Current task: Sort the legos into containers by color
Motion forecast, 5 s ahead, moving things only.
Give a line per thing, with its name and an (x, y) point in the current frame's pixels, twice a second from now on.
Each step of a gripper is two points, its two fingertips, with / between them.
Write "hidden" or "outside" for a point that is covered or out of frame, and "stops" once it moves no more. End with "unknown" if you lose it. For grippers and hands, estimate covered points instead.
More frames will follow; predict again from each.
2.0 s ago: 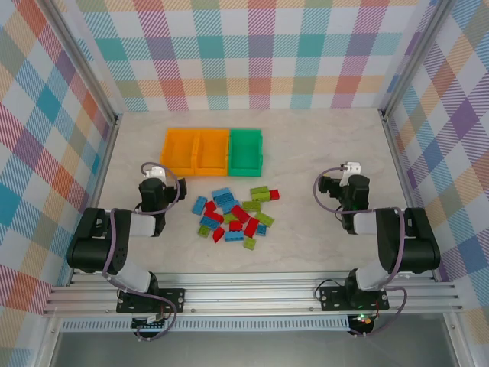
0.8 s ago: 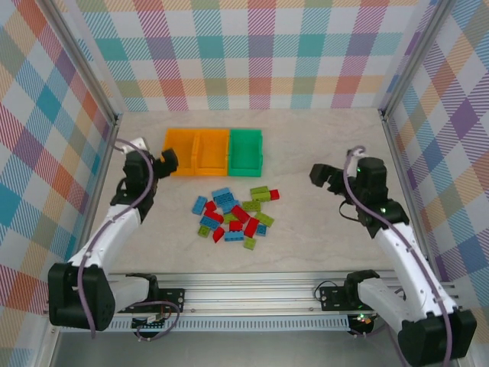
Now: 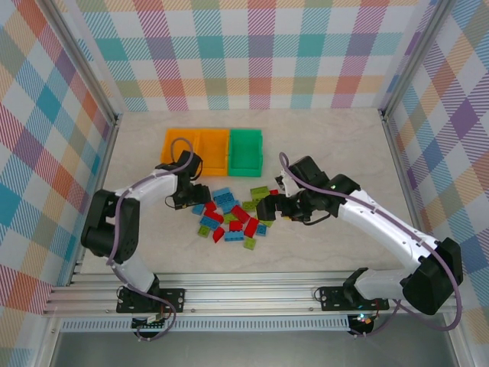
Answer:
blue lego brick: (199, 205) (196, 207) (184, 163) (180, 148) (175, 160) hidden hidden (175, 160) stops
green lego brick: (261, 196) (261, 196) (261, 196) (261, 196) (261, 196) (261, 196) (260, 197) (259, 197) (257, 198) (254, 199) (252, 200)
robot's left gripper: (187, 205)/(205, 202) (190, 205)/(200, 203) (178, 158)/(185, 156) (172, 145)/(180, 142) (166, 139)/(179, 134) (191, 170)/(210, 185) (199, 201)/(211, 230) (198, 197)/(212, 227) stops
robot's right gripper: (259, 216)/(283, 217) (258, 218)/(282, 219) (256, 208)/(280, 210) (258, 204)/(282, 207) (261, 202)/(286, 205) (261, 193)/(285, 195) (257, 193)/(273, 203) (256, 193)/(267, 202) (258, 192)/(270, 203) (259, 192)/(267, 200) (248, 189)/(264, 204)

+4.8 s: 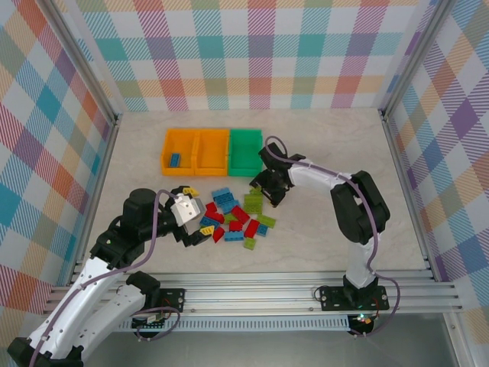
green lego brick: (253, 200) (251, 200) (248, 200) (250, 198) (250, 198) (249, 198) (247, 194) (247, 182) (246, 170) (246, 163) (246, 163)
green lego brick: (258, 190) hidden hidden (258, 190) hidden hidden hidden hidden hidden (253, 181) (253, 181)
robot's left gripper: (199, 196)/(213, 226) (199, 195)/(213, 225) (198, 195)/(212, 224) (198, 195)/(212, 224) (198, 195)/(212, 224) (198, 195)/(212, 224) (198, 195)/(212, 224) (195, 191)/(212, 219) (190, 186)/(211, 209) (191, 174)/(215, 181) (209, 185)/(229, 191)
robot's right gripper: (255, 189)/(268, 201) (246, 193)/(259, 205) (251, 197)/(258, 204) (255, 186)/(265, 190) (245, 192)/(259, 186) (243, 199)/(255, 193) (243, 202)/(250, 199) (241, 148)/(246, 147) (241, 141)/(253, 138) (254, 151)/(275, 140) (277, 201)/(301, 188)

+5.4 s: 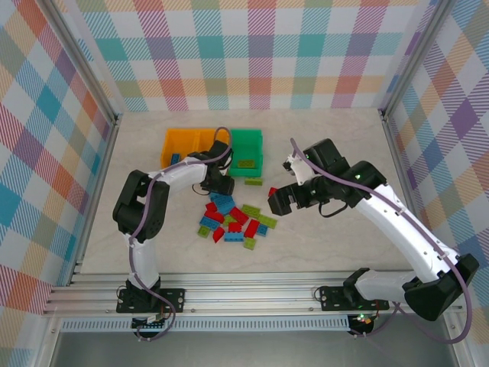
blue lego brick: (219, 193) (212, 194) (208, 197) hidden hidden (185, 146) stops
small red lego brick: (273, 193) hidden hidden hidden hidden (273, 193) (272, 192) (271, 191) hidden (214, 146) (214, 146)
robot's left gripper: (214, 187)/(227, 190) (211, 186)/(220, 187) (206, 190)/(213, 192) (189, 159)/(195, 159) (169, 138)/(181, 136) (196, 145)/(217, 151) (206, 213)/(213, 245) (187, 190)/(205, 218) (171, 179)/(196, 200) (171, 178)/(197, 200) (196, 180)/(220, 188)
robot's right gripper: (272, 205)/(295, 196) (267, 200)/(291, 192) (265, 196)/(289, 190) (259, 193)/(282, 188) (264, 191)/(289, 188) (269, 187)/(292, 191) (268, 189)/(281, 192) (252, 165)/(258, 167) (217, 141)/(224, 141) (209, 141)/(227, 138) (248, 147)/(272, 132)

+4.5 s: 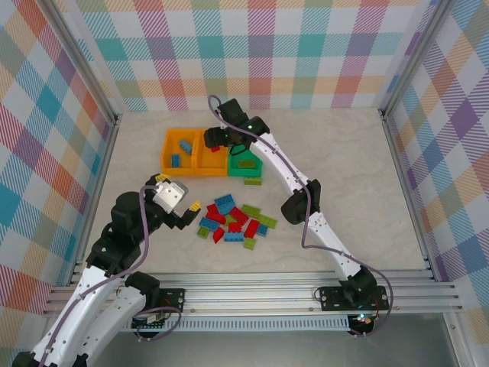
blue lego brick: (224, 201) (223, 202) (222, 202) (222, 203) (209, 204) (198, 196) (189, 177) (181, 158) hidden hidden (187, 155)
small red lego brick: (212, 209) (211, 209) (210, 209) (209, 209) (200, 213) (194, 216) (192, 218) stops
robot's left gripper: (171, 178)/(196, 200) (195, 178)/(219, 187) (209, 198)/(231, 200) (210, 195)/(230, 197) (193, 198)/(217, 197) (194, 202)/(211, 203) (192, 177)/(199, 177) (168, 135)/(177, 132) (169, 141)/(185, 136) (180, 185)/(208, 190) (179, 196)/(204, 213)
robot's right gripper: (209, 141)/(226, 138) (245, 146)/(270, 131) (285, 191)/(312, 175) (282, 198)/(309, 186) (276, 196)/(302, 185) (274, 195)/(300, 185) (262, 197)/(286, 188) (262, 196)/(286, 189) (266, 190)/(294, 185) (248, 186)/(273, 188) (241, 180)/(261, 181)

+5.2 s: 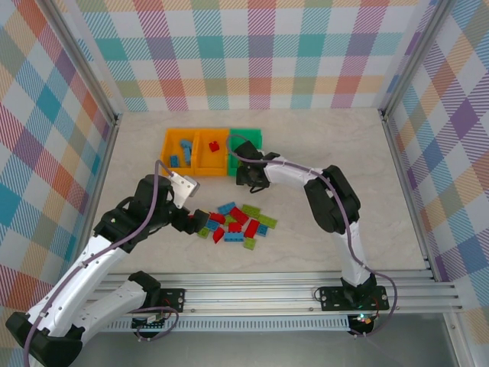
long red lego brick: (238, 216) (238, 216) (238, 216) (238, 216) (238, 216) hidden hidden hidden hidden hidden (218, 150)
robot's left gripper: (180, 195)/(204, 212) (182, 196)/(206, 214) (183, 196)/(207, 214) (194, 204)/(220, 206) (227, 202)/(250, 214) (230, 209)/(246, 219) (227, 198)/(242, 206) (199, 144)/(218, 144) (203, 150)/(225, 149) (237, 203)/(257, 204) (242, 213)/(260, 203)
robot's right gripper: (243, 180)/(258, 181) (243, 163)/(259, 164) (235, 155)/(258, 155) (252, 172)/(277, 169) (275, 209)/(300, 205) (276, 209)/(302, 206) (277, 208)/(303, 206) (275, 207)/(301, 205) (276, 206)/(301, 205) (280, 206)/(305, 205) (280, 207)/(306, 207)

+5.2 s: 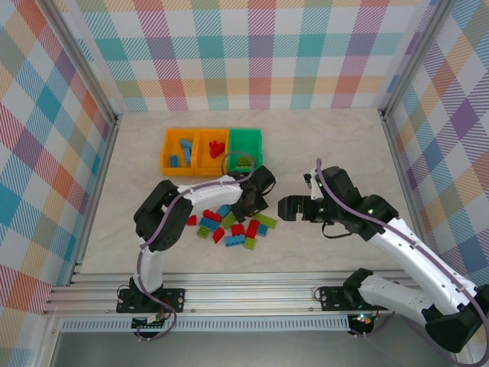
blue lego brick: (235, 240) (235, 240) (235, 240) (235, 240) (235, 240) (235, 240) (235, 232) (236, 225) (232, 213) (211, 184) (191, 156)
green lego brick: (251, 210) hidden hidden hidden hidden (244, 149) stops
robot's left gripper: (244, 216)/(258, 208) (243, 194)/(249, 191) (242, 135)/(252, 133) (235, 146)/(252, 144) (220, 197)/(233, 215) (226, 231)/(235, 249) (226, 232)/(235, 246) (229, 241)/(232, 248) (220, 200)/(224, 204) (176, 150)/(181, 150) (168, 151)/(188, 149)

